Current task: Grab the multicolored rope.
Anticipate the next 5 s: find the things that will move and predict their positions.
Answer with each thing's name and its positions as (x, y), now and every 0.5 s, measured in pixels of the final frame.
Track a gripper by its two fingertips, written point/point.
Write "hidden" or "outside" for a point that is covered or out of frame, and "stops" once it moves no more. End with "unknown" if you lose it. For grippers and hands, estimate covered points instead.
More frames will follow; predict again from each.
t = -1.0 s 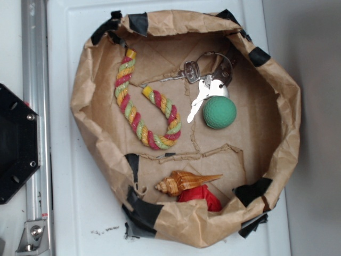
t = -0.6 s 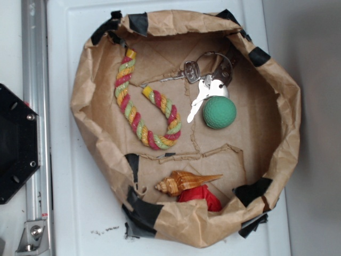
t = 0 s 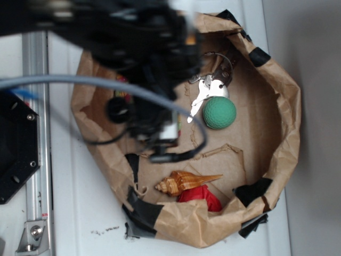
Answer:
multicolored rope: (145, 108) (145, 108) (145, 108) (145, 108) (145, 108) hidden hidden hidden (146, 109) (147, 108) (150, 98)
brown spiral seashell: (184, 182) (184, 182) (184, 182) (184, 182) (184, 182) (184, 182) (184, 182) (187, 181) (190, 179) stops
robot's right gripper: (154, 44)/(160, 112) (155, 68)/(152, 123) (143, 79)/(135, 130) (143, 80)/(134, 130) (132, 105)/(120, 150) (157, 104)/(151, 150) (156, 111)/(151, 157) (156, 116)/(151, 162) (164, 119)/(161, 159) (165, 117)/(164, 145) (168, 107)/(168, 126)

